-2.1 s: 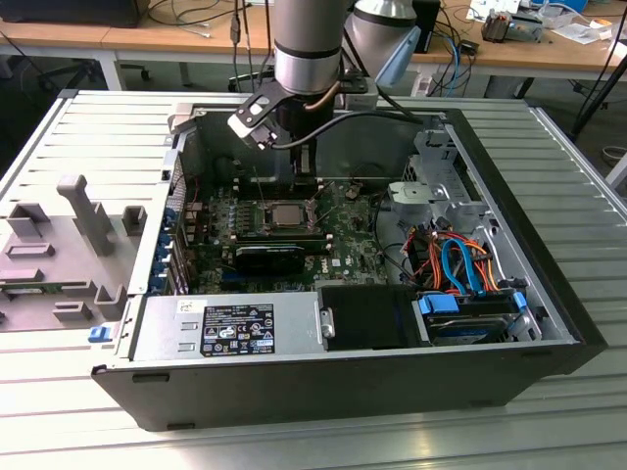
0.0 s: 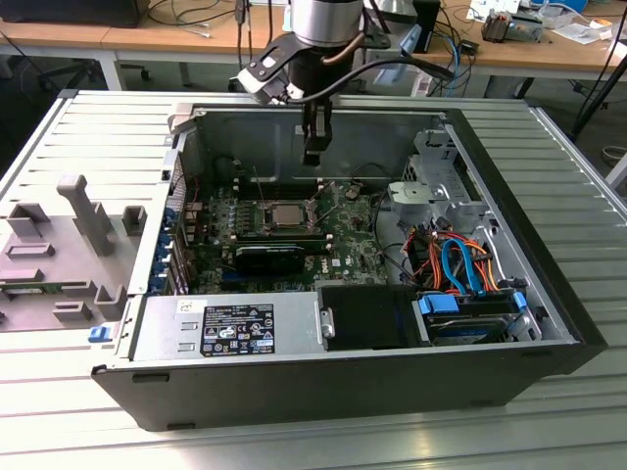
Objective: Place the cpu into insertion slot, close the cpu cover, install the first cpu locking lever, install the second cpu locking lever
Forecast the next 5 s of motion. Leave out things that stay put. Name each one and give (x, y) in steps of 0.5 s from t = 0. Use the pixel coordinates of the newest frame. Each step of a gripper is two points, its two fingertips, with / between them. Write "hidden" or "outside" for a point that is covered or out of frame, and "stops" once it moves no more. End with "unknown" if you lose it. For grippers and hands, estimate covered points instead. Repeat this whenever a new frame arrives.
gripper: (310, 165)/(310, 165) (314, 163)/(314, 163) (320, 161)/(320, 161) (321, 162)/(321, 162) (325, 163)/(325, 163) (336, 163)/(336, 163) (335, 160)/(335, 160) (332, 160)/(332, 160) (331, 160)/(331, 160) (335, 160)/(335, 160) (338, 161)/(338, 161)

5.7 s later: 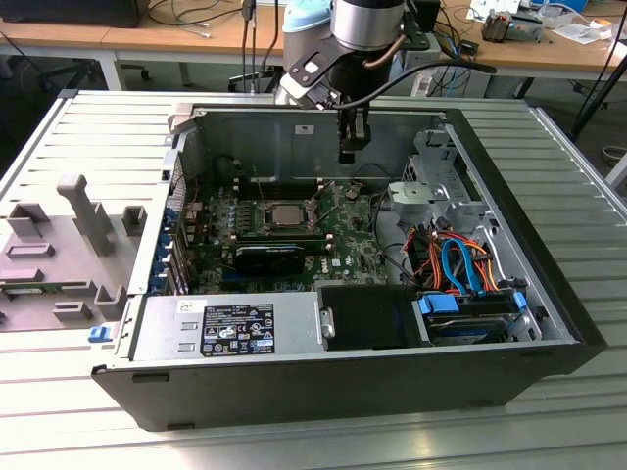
gripper: (344, 162)/(344, 162) (347, 163)/(347, 163) (350, 164)/(350, 164) (351, 167)/(351, 167) (352, 168)/(351, 168) (352, 168)/(352, 168) (352, 169)/(352, 168) (353, 170)/(353, 169) stops

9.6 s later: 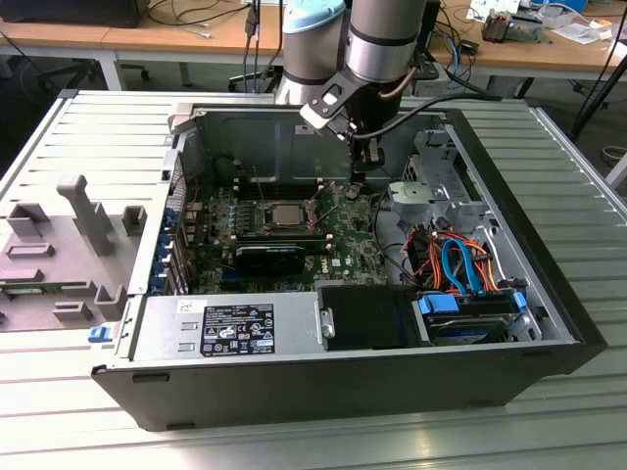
gripper: (356, 180)/(356, 179) (356, 181)/(355, 180) (355, 184)/(355, 184) (355, 185)/(355, 185) (354, 186)/(354, 186) (353, 190)/(353, 189) (350, 191)/(350, 191) (350, 193)/(350, 193) (347, 194)/(347, 193) (344, 194)/(344, 193) (342, 194)/(342, 193)

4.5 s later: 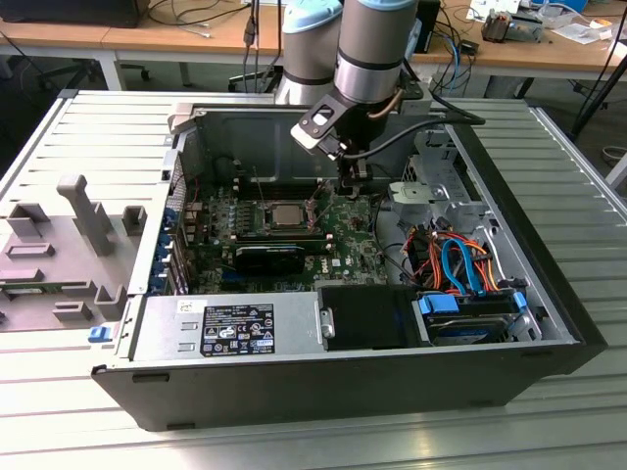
gripper: (344, 194)/(344, 193) (342, 194)/(342, 193) (341, 194)/(341, 193) (340, 194)/(340, 193) (339, 194)/(339, 194) (339, 194)/(339, 194) (338, 194)/(338, 194) (338, 194)/(338, 194) (334, 195)/(334, 194) (329, 195)/(329, 194) (329, 195)/(329, 194)

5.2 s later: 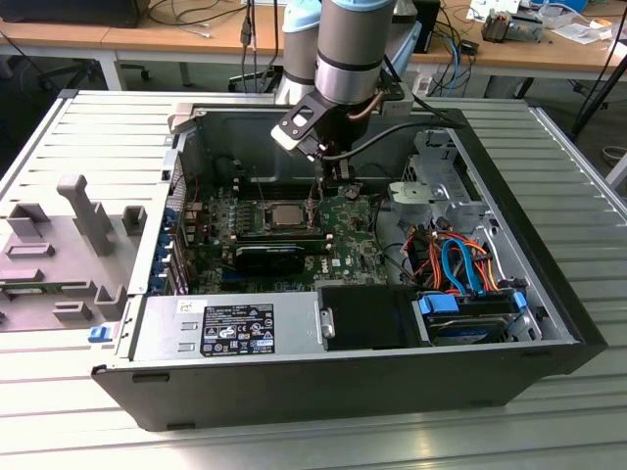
metal CPU socket cover: (312, 199) (312, 199) (311, 199) (310, 199) (308, 199) (300, 205) (288, 215) stops
gripper: (329, 195)/(329, 194) (328, 195)/(328, 195) (325, 195)/(325, 195) (322, 195)/(322, 195) (321, 196)/(321, 195) (320, 196)/(320, 195) (319, 196)/(319, 195) stops

